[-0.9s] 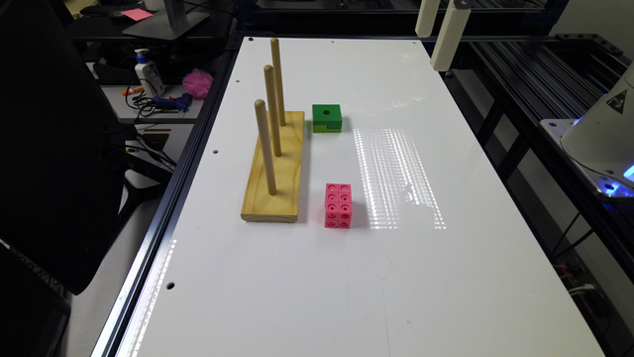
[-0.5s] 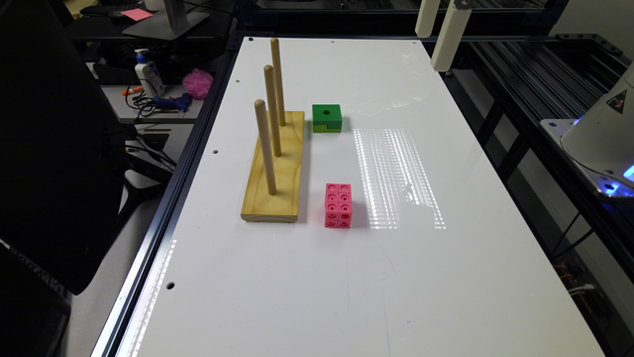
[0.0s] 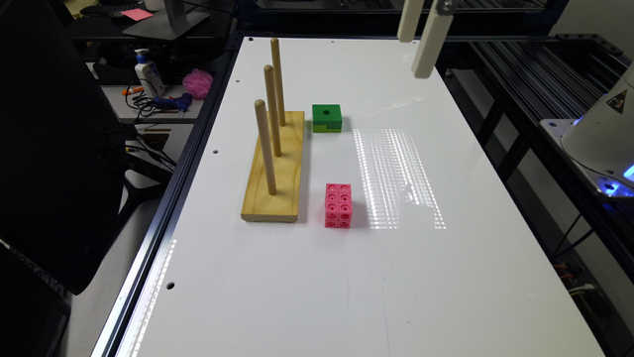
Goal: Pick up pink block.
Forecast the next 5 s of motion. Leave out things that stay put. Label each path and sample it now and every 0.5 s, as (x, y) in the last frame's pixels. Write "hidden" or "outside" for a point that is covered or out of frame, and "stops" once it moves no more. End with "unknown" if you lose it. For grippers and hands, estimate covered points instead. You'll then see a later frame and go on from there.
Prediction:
gripper: (411, 52) (392, 62) (396, 69) (382, 104) (374, 135) (365, 143) (359, 159) (348, 175) (347, 199) (340, 204) (340, 207)

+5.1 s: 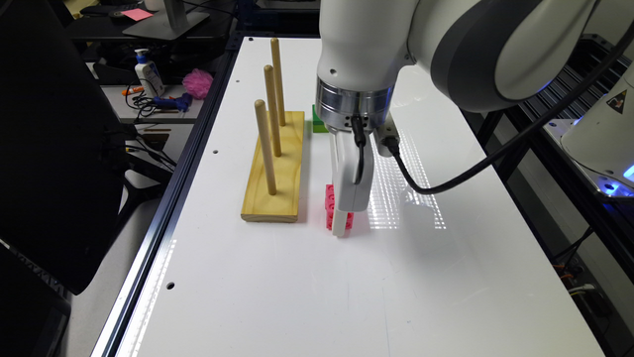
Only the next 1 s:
pink block: (339, 207) (339, 206) (341, 184)
gripper: (340, 207) (340, 206) (341, 189)

